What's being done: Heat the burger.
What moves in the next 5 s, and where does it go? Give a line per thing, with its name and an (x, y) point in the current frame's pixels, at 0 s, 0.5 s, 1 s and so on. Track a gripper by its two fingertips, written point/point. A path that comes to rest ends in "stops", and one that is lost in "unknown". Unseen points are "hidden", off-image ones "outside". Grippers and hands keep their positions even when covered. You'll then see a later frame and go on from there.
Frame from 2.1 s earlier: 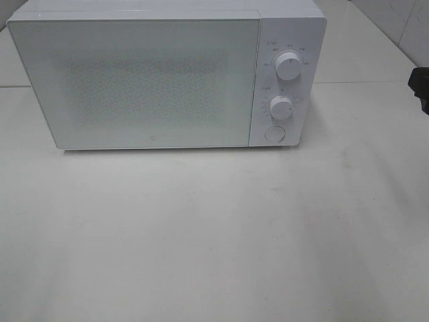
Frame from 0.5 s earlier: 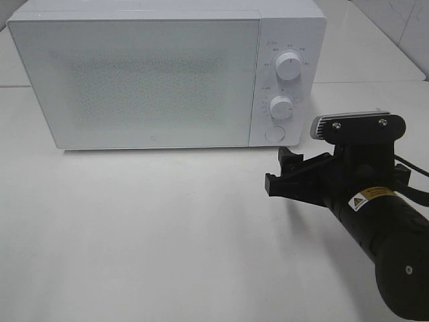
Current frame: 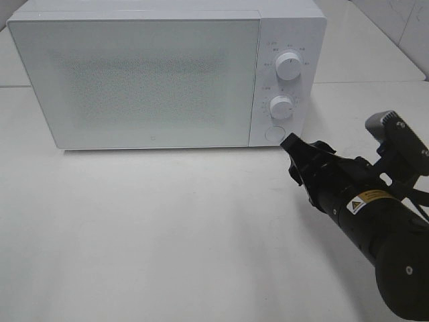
white microwave door: (142, 83) (142, 83) (142, 83) (142, 83) (142, 83) (142, 83) (142, 83) (142, 84) (126, 112) (98, 143) (85, 152)
right gripper: (291, 161)/(295, 153) (286, 164)/(286, 158) (281, 155)/(281, 148) (275, 146)/(275, 140) (271, 141)/(271, 136) (270, 139)/(270, 133) (269, 137)/(271, 132) stops

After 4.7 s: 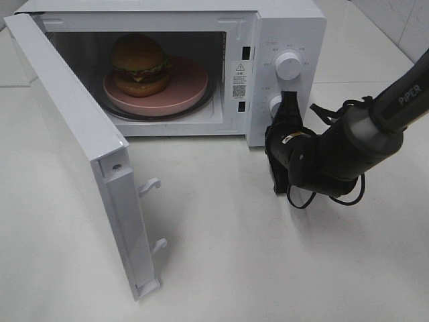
right gripper: (269, 135)/(271, 129) (270, 135)/(271, 129) (280, 148)/(281, 142) (282, 165)/(284, 157) (281, 185)/(282, 173) (292, 207)/(280, 191) (303, 221)/(298, 209) (312, 197)/(306, 185) (320, 203)/(319, 197) (295, 170)/(293, 166) (265, 145)/(263, 140)

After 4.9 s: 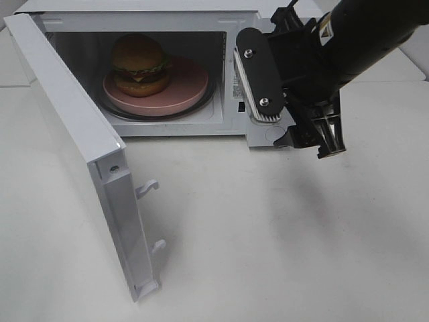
pink plate: (156, 86) (156, 86) (156, 86) (156, 86) (156, 86) (156, 86) (156, 86) (156, 86) (156, 86) (151, 92) (148, 97)
burger: (140, 65) (140, 65) (140, 65) (140, 65) (140, 65) (140, 65) (140, 65) (140, 65) (140, 65) (132, 73) (127, 80)
right gripper: (276, 147)/(274, 142) (234, 140)/(232, 135) (198, 135)/(197, 129) (179, 134)/(179, 126) (164, 133)/(164, 121) (155, 127)/(156, 111) (156, 119)/(157, 103) (156, 115)/(157, 104) (156, 113)/(156, 107) (157, 119)/(157, 114) (163, 125)/(163, 119)

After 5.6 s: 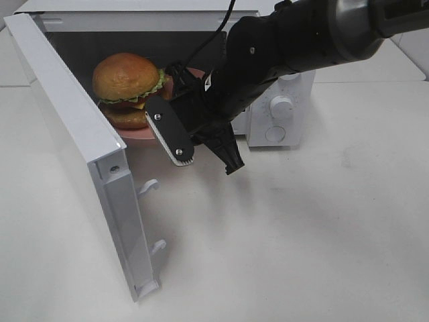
pink plate: (154, 103) (173, 112) (201, 130) (224, 143) (248, 155) (284, 168) (339, 166) (400, 150) (421, 133) hidden hidden
burger: (129, 91) (146, 95) (170, 110) (194, 121) (217, 129) (248, 137) (305, 130) (376, 109) hidden hidden hidden
right gripper: (180, 129)/(181, 123) (204, 141)/(206, 134) (239, 163)/(239, 156) (259, 188)/(257, 180) (285, 212)/(279, 201) (326, 234)/(318, 220) (370, 233)/(364, 217) (415, 210)/(413, 194) (428, 175)/(428, 163) (428, 175)/(427, 165) (425, 198)/(424, 188)

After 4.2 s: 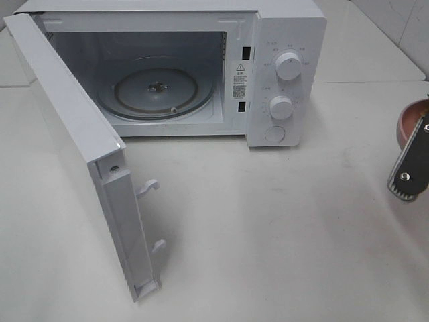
right gripper: (428, 161)/(428, 151) (427, 184)/(426, 174) (424, 207)/(423, 197) (424, 229)/(422, 220) (420, 244)/(422, 227) (417, 229)/(414, 211) (367, 225)/(361, 211) (382, 231)/(373, 213) outside outside outside

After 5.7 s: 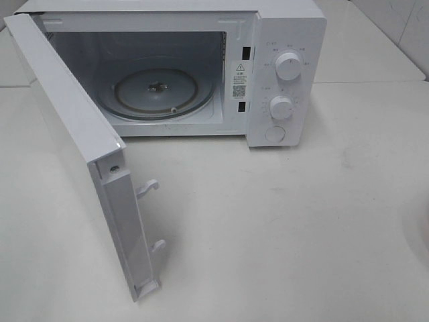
white microwave door: (84, 153) (84, 153) (84, 153) (84, 153) (84, 153) (84, 153) (84, 153) (103, 139) (131, 114) (141, 91) (141, 85)
left gripper: outside outside outside outside outside outside (17, 122)/(19, 131) (51, 115)/(54, 124) (107, 100)/(109, 109) (152, 81)/(155, 88) (180, 68)/(184, 73)

